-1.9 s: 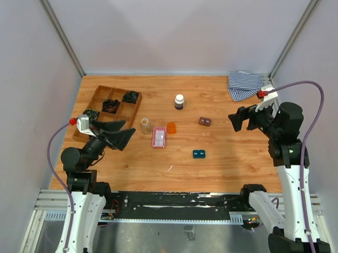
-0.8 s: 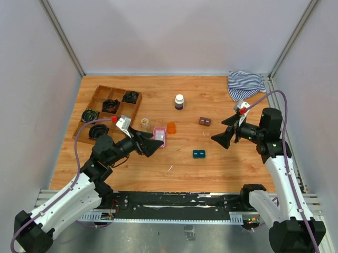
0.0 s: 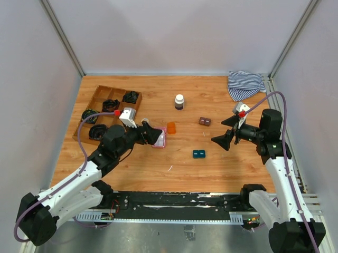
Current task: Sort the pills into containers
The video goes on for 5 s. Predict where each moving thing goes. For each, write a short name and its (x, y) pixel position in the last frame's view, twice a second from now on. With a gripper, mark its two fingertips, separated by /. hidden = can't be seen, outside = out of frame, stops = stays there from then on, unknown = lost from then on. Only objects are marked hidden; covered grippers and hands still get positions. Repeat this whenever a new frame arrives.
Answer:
orange pill box: (171, 128) (171, 128) (171, 128) (171, 128) hidden hidden hidden hidden hidden hidden (188, 144)
robot's left gripper: (147, 127)/(161, 129) (143, 127)/(159, 128) (154, 127)/(168, 129) (159, 126)/(171, 127) (165, 125)/(177, 126) (166, 123)/(178, 124) (166, 125)/(177, 127) (166, 126)/(177, 128) (170, 127)/(177, 128) (179, 128)/(185, 129) (189, 142)/(190, 144)
robot's right gripper: (212, 138)/(221, 122) (212, 138)/(221, 122) (212, 138)/(221, 122) (212, 138)/(221, 122) (212, 138)/(221, 122) (212, 138)/(221, 122) (212, 138)/(221, 122) (212, 138)/(221, 122) (212, 138)/(221, 122) (211, 139)/(219, 123) (205, 140)/(210, 126)

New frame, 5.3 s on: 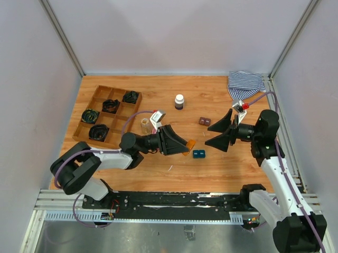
orange pill box: (189, 147) (192, 140) (192, 136) (193, 134) (193, 133) (193, 134) (193, 136) (193, 145) (193, 156) (188, 167) (188, 167)
robot's left gripper: (191, 147)/(189, 149) (193, 140)/(192, 142) (194, 134)/(193, 136) (195, 132)/(194, 134) (195, 132)/(194, 134) (194, 134)/(193, 138) (186, 138)/(187, 144) (178, 141)/(183, 152) (157, 136)/(166, 143) (146, 142)/(157, 145) (144, 144)/(156, 146)
robot's right gripper: (205, 142)/(207, 129) (205, 137)/(206, 126) (196, 132)/(197, 124) (194, 129)/(195, 124) (194, 128)/(195, 125) (193, 128)/(194, 126) (193, 130)/(194, 127) (194, 136)/(196, 131) (189, 156)/(190, 148) (182, 171)/(183, 163) (183, 173)/(183, 160)

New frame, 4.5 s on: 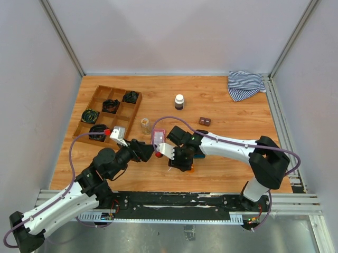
robot's left gripper: (145, 143)/(156, 145) (145, 144)/(156, 146) (161, 150)/(168, 154) (161, 155)/(169, 156) (158, 155)/(166, 156) (159, 156)/(167, 156) (164, 160)/(171, 160) (172, 164)/(179, 164) (179, 164)/(185, 164) (184, 166)/(186, 166) (185, 165)/(186, 165)
robot's right gripper: (182, 170)/(183, 162) (183, 174)/(183, 160) (195, 174)/(192, 155) (191, 176)/(190, 158) (189, 175)/(189, 159) (188, 170)/(189, 161) (188, 168)/(189, 160) (188, 168)/(188, 161) (187, 168)/(187, 161) (188, 169)/(188, 162) (189, 169)/(189, 159)

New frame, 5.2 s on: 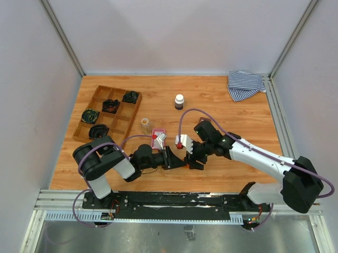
orange pill box: (188, 164) (188, 164) (188, 165) (189, 166) (189, 166) (186, 154) (190, 145) (195, 138) (198, 134) (194, 133) (194, 133)
robot's left gripper: (185, 164)/(187, 164) (185, 165)/(187, 165) (185, 167)/(186, 167) (184, 168)/(186, 168) (184, 167)/(186, 168) (180, 159)/(182, 159) (185, 143)/(186, 143) (191, 137)/(193, 136) (193, 138)/(196, 137) (188, 137)/(194, 135) (184, 135)/(190, 134)
robot's right gripper: (190, 167)/(191, 155) (193, 159)/(195, 148) (194, 157)/(197, 146) (193, 158)/(196, 148) (192, 160)/(196, 145) (197, 157)/(201, 140) (198, 157)/(203, 139) (202, 152)/(208, 134) stops

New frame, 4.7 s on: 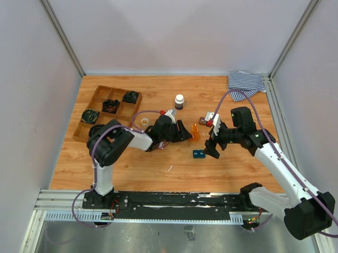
clear pill bottle: (146, 126) hidden hidden hidden (146, 126) (149, 126) (156, 125) (163, 124) (175, 129) (187, 137) (192, 140)
robot's left gripper: (186, 137)/(192, 136) (182, 132)/(188, 132) (167, 125)/(178, 128) (143, 120)/(160, 121) (137, 118)/(153, 119) (139, 119)/(152, 120) (142, 120)/(150, 121) (146, 118)/(153, 119) (171, 132)/(175, 134) (181, 134)/(184, 136) (184, 137)/(187, 138)
robot's right gripper: (203, 151)/(209, 134) (203, 151)/(209, 133) (202, 152)/(208, 134) (198, 151)/(200, 130) (198, 150)/(200, 130) (198, 151)/(200, 131) (198, 151)/(200, 130) (197, 151)/(199, 131) (196, 151)/(197, 131) (192, 150)/(193, 131) (187, 151)/(189, 134)

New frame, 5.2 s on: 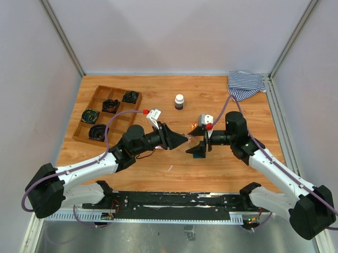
clear pill bottle: (192, 140) (192, 140) (192, 141) (192, 148) (192, 150) stops
robot's left gripper: (184, 136)/(187, 138) (183, 136)/(187, 137) (181, 136)/(187, 139) (174, 140)/(180, 156) (177, 142)/(179, 165) (185, 140)/(186, 158) (186, 142)/(188, 158) (187, 145)/(189, 158) (188, 147)/(189, 155) (187, 149)/(189, 151) (184, 146)/(188, 148)
robot's right gripper: (186, 151)/(188, 135) (186, 150)/(187, 137) (186, 151)/(186, 140) (191, 158)/(189, 147) stops

